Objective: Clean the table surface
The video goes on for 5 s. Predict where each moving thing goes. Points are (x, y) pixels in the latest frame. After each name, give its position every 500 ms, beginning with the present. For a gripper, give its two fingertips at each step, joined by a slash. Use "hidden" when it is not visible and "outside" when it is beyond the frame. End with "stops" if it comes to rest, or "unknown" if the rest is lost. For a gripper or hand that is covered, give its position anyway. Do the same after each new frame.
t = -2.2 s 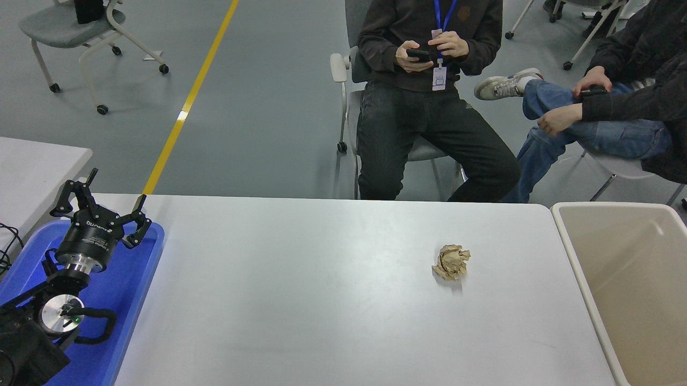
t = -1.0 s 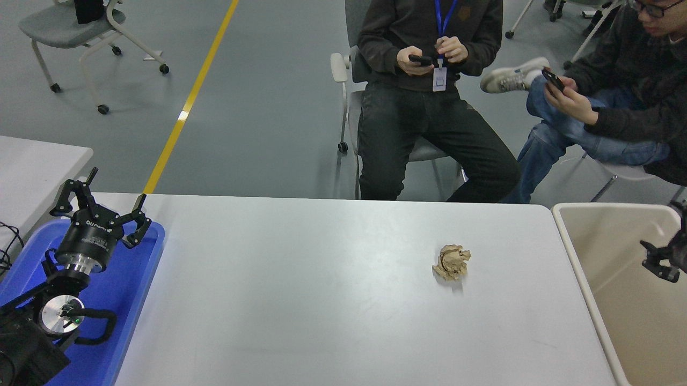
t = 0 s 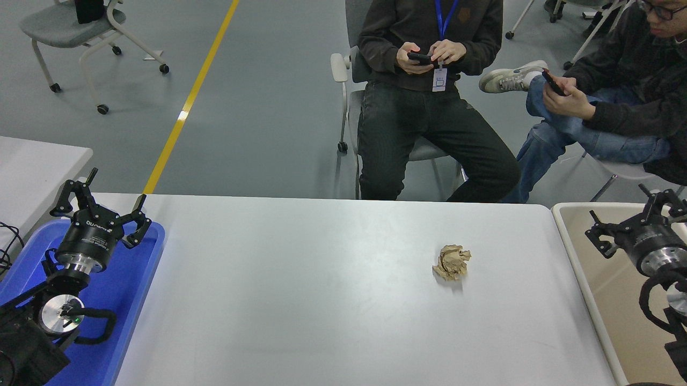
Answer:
robot's right gripper: (644, 185)/(597, 208) (634, 177)/(587, 201) (620, 168)/(575, 195) (609, 171)/(572, 203) (583, 147)/(560, 189) (532, 157)/(535, 199) (485, 183)/(509, 215) (431, 206)/(463, 228) (420, 233)/(457, 244) (429, 249)/(466, 255) (424, 252)/(462, 258)

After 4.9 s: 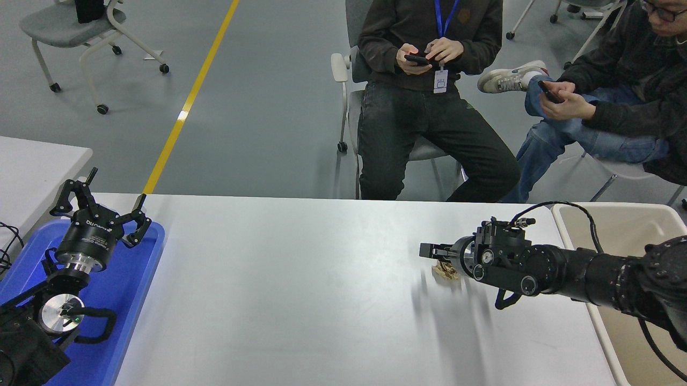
crumpled brown paper ball: (451, 263) (449, 263) (449, 262) (449, 258) (445, 243) (467, 214) (504, 183) (566, 164) (656, 185) hidden hidden
robot's right gripper: (424, 252)/(461, 258) (427, 256)/(465, 261) (444, 257)/(444, 257) (442, 257)/(442, 257) (439, 243)/(439, 243) (456, 211)/(456, 211) (494, 178)/(494, 178) (564, 156)/(564, 156) (662, 171)/(662, 171) outside outside

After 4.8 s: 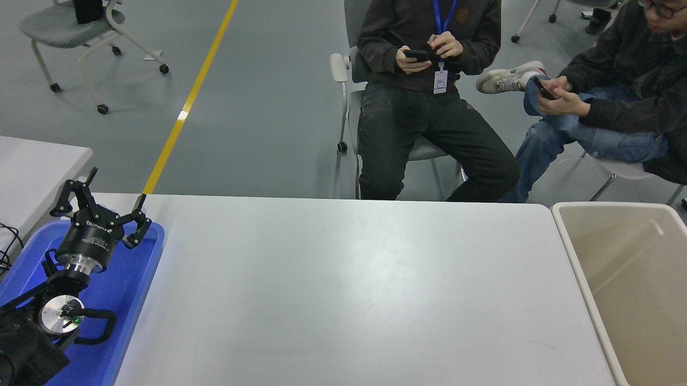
crumpled brown paper ball: hidden hidden (680, 268) (667, 287) (660, 290) (652, 295) hidden hidden hidden hidden hidden
robot's right gripper: outside outside (683, 265)/(683, 265) (668, 280)/(668, 280) (654, 268)/(682, 294) (650, 263)/outside (660, 252)/outside (684, 209)/outside (664, 165)/(639, 205) (603, 149)/(564, 183) (578, 159)/(535, 184)

